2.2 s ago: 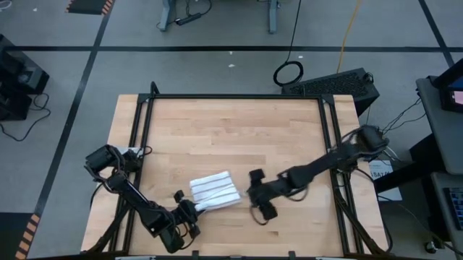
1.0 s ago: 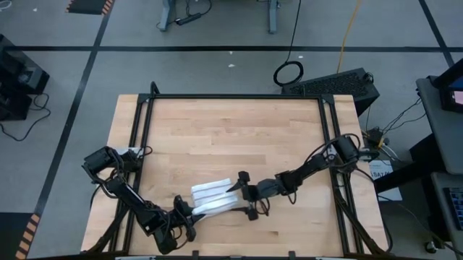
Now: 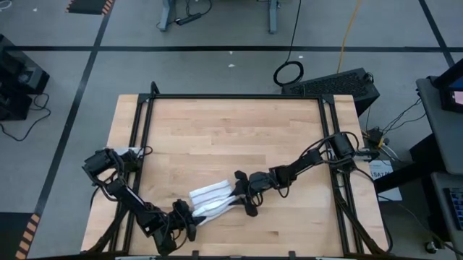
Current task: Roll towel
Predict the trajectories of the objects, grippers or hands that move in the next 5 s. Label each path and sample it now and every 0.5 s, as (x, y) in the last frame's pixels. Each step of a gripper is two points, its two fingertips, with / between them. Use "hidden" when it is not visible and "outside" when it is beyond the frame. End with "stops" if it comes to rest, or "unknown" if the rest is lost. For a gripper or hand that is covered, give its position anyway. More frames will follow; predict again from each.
white towel: (213, 201) (215, 200) (215, 198) (216, 196) (216, 193) (217, 191) (218, 191) (218, 190) (218, 189) (218, 191) (216, 196)
robot's left gripper: (203, 214)/(204, 217) (201, 210)/(205, 216) (188, 202)/(194, 213) (204, 201)/(208, 215) (207, 199)/(210, 212) (206, 193)/(210, 205) (208, 194)/(212, 207) (205, 190)/(210, 208) (204, 189)/(209, 206) (206, 195)/(208, 204) (207, 205)/(209, 210)
robot's right gripper: (228, 204)/(227, 198) (228, 202)/(228, 200) (229, 200)/(229, 199) (228, 196)/(228, 195) (228, 196)/(228, 195) (228, 196)/(228, 195) (229, 196)/(229, 195) (229, 195)/(229, 194) (229, 195)/(229, 195) (230, 196)/(230, 193) (237, 206)/(232, 192)

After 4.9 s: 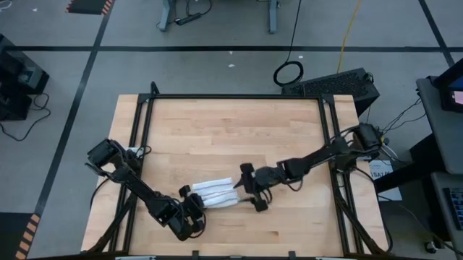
white towel: (216, 194) (218, 203) (218, 204) (218, 205) (218, 205) (218, 206) (218, 206) (218, 205) (220, 206) stops
robot's left gripper: (206, 202)/(208, 207) (210, 210)/(212, 214) (209, 213)/(211, 217) (211, 213)/(213, 217) (212, 213)/(214, 217) (212, 213)/(214, 217) (212, 212)/(214, 216) (213, 211)/(215, 215) (213, 205)/(217, 215) (211, 198)/(213, 213) (213, 200)/(216, 218)
robot's right gripper: (237, 200)/(233, 188) (236, 213)/(231, 199) (232, 214)/(226, 198) (227, 214)/(221, 197) (227, 211)/(222, 195) (231, 212)/(226, 195) (228, 218)/(223, 203) (228, 217)/(224, 201) (230, 215)/(226, 200) (231, 215)/(227, 200) (229, 211)/(227, 196)

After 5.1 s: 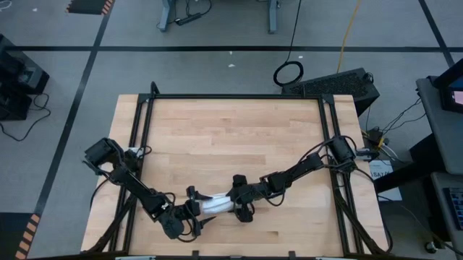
robot's left gripper: (213, 198)/(216, 217) (213, 198)/(216, 216) (212, 198)/(216, 215) (214, 198)/(217, 216) (214, 199)/(217, 216) (212, 198)/(216, 215) (212, 202)/(215, 219) (195, 197)/(198, 215) (212, 199)/(216, 211) (213, 204)/(214, 205) (214, 206)/(214, 208)
robot's right gripper: (229, 211)/(227, 196) (228, 209)/(227, 195) (229, 209)/(227, 194) (234, 206)/(230, 190) (224, 212)/(221, 201) (223, 206)/(222, 204) (223, 202)/(223, 201) (222, 202)/(222, 201) (222, 201)/(222, 201) (223, 201)/(223, 201) (227, 198)/(227, 198)

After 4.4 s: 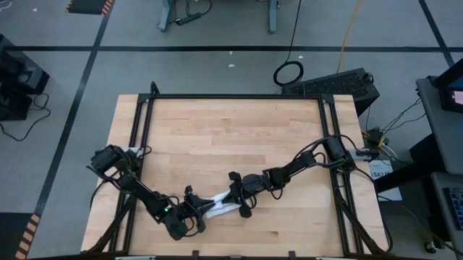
white towel: (222, 204) (222, 205) (223, 207) (222, 205) (221, 203) (221, 194) (221, 190) stops
robot's left gripper: (213, 202)/(214, 205) (214, 206)/(214, 208) (214, 205)/(214, 208) (210, 199)/(210, 201) (206, 206)/(206, 208) (207, 191)/(208, 193) (208, 192)/(209, 194) (208, 185)/(208, 188) (211, 173)/(212, 176) (210, 168)/(210, 171) (204, 166)/(204, 169)
robot's right gripper: (223, 201)/(223, 201) (225, 198)/(225, 198) (229, 198)/(229, 198) (227, 197)/(227, 197) (232, 202)/(232, 202) (232, 192)/(232, 192) (231, 190)/(231, 190) (241, 184)/(241, 184) (266, 170)/(266, 170) (271, 170)/(271, 170) (275, 169)/(275, 169)

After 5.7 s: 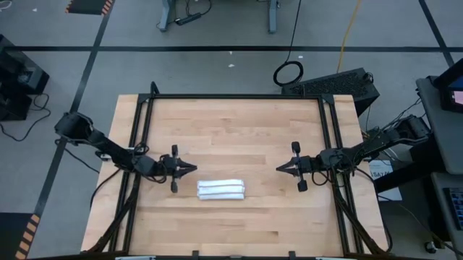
robot's left gripper: (197, 167)/(198, 169) (193, 166)/(193, 166) (186, 162)/(186, 162) (179, 161)/(179, 161) (181, 155)/(181, 155) stops
robot's right gripper: (276, 169)/(276, 169) (277, 162)/(277, 162) (281, 155)/(281, 155) (282, 157)/(282, 157) (282, 153)/(282, 153) (282, 149)/(282, 149) (286, 150)/(286, 150) (290, 154)/(290, 154) stops

